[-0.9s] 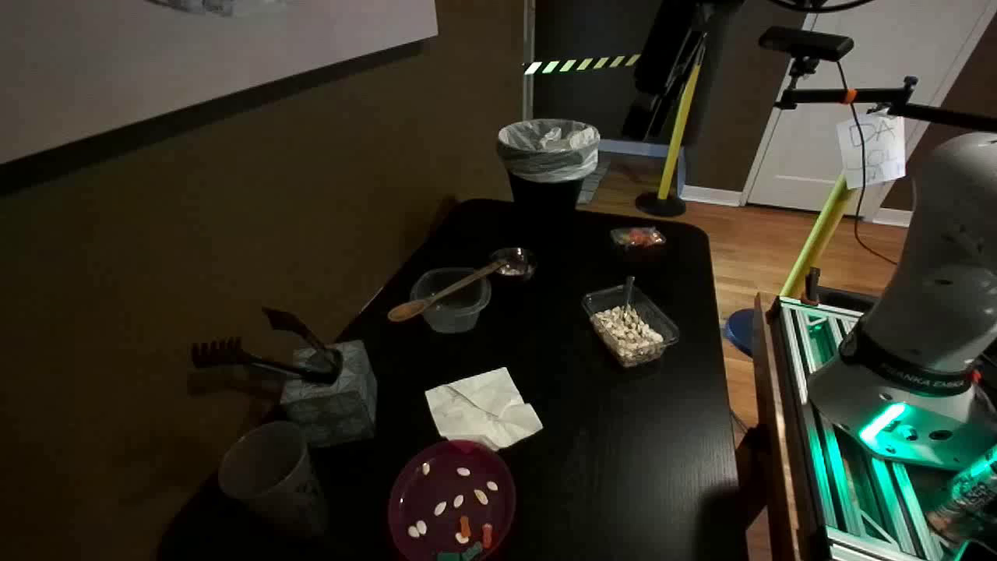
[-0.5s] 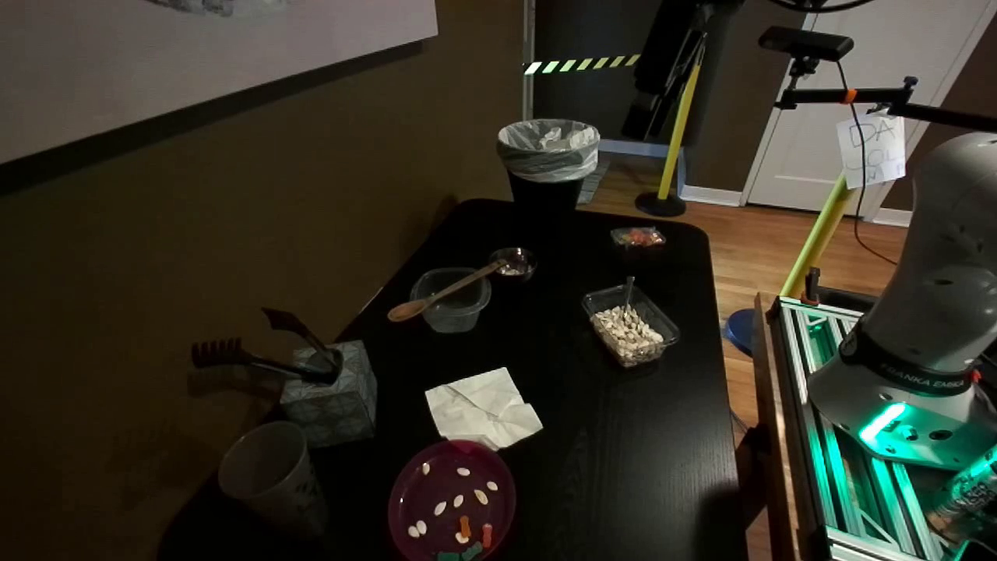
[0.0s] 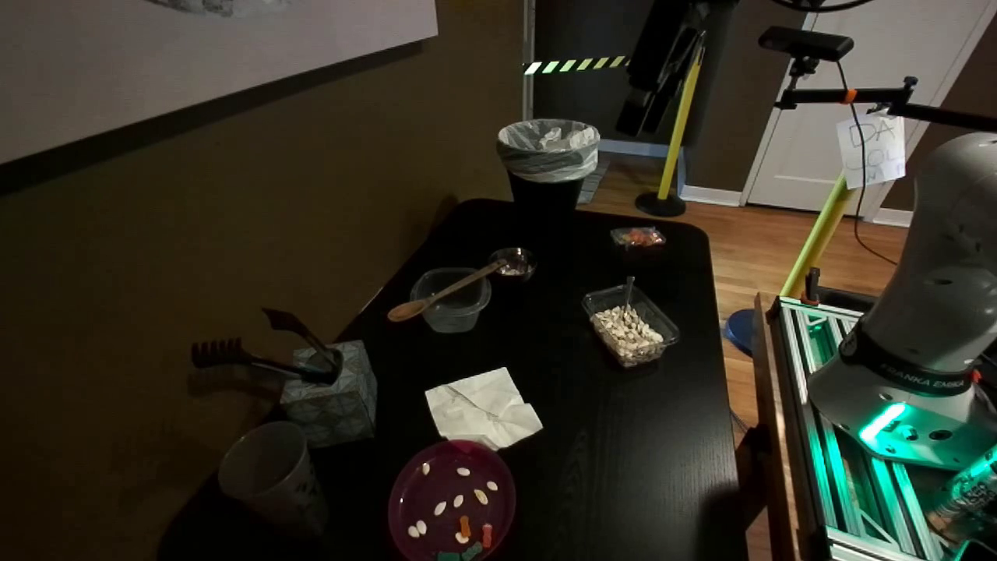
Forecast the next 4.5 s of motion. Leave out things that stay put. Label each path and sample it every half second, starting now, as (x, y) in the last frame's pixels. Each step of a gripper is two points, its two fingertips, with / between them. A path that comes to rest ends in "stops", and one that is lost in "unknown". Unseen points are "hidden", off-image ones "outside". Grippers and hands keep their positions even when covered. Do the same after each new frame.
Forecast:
gripper: (644, 130)/(625, 133) (610, 96)/(569, 91) (581, 92)/(534, 84) (579, 90)/(531, 82) (561, 111)/(512, 100) (505, 187)/(460, 179) (492, 209)/(449, 202) (500, 263)/(464, 257) (474, 289)/(440, 277) (465, 293)/(442, 284)

